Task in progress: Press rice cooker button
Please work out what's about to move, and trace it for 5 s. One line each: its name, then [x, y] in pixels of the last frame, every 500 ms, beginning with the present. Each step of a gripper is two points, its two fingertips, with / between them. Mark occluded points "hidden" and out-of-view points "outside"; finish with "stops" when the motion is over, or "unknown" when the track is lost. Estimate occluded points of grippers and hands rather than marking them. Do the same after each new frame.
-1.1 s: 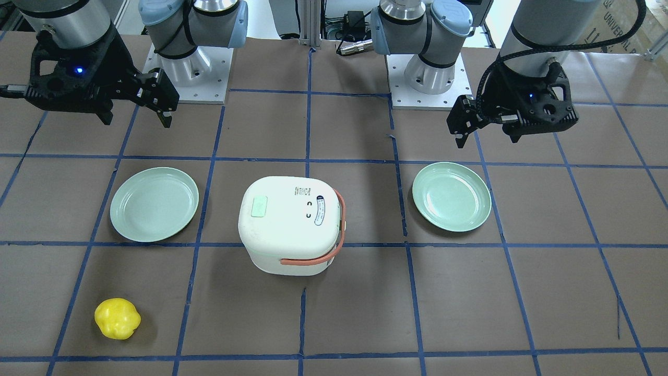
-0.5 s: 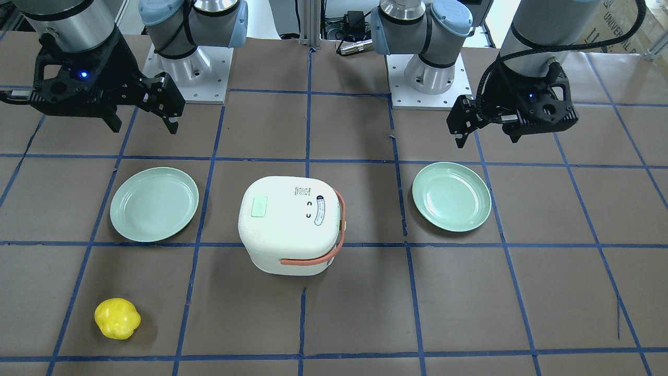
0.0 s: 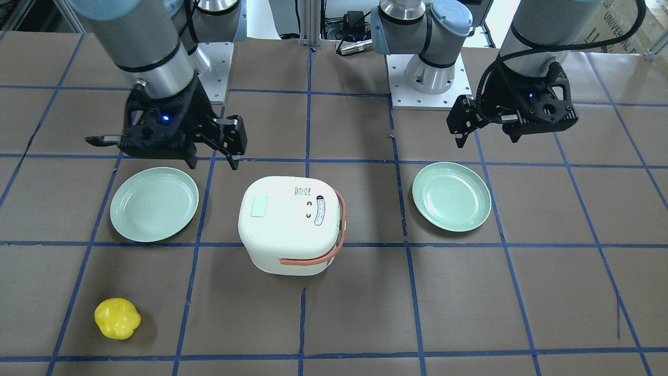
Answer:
white rice cooker lid: [290, 215] [290, 215] [290, 215] [290, 215] [290, 215] [290, 215] [290, 215] [290, 215] [296, 212] [313, 203] [330, 194]
robot's right gripper: [233, 165]/[195, 164] [251, 192]/[244, 192] [251, 204]/[251, 204] [253, 206]/[253, 206] [255, 211]/[255, 211] [256, 214]/[256, 214] [257, 215]/[256, 215] [257, 215]/[256, 215] [256, 212]/[256, 212] [244, 177]/[234, 176] [194, 149]/[141, 144]

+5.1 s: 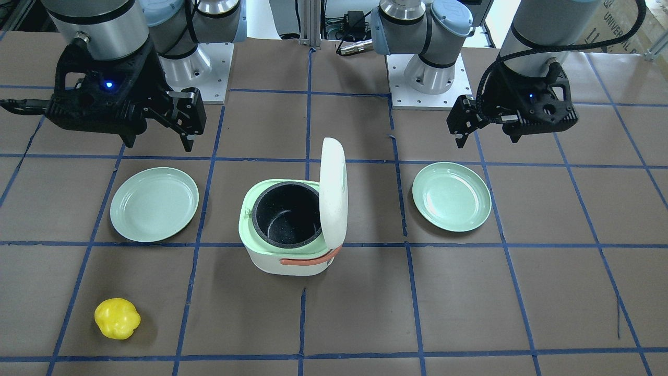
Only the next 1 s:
robot's right gripper: [188, 146]/[134, 142] [177, 137]/[126, 136] [183, 137]/[128, 136]

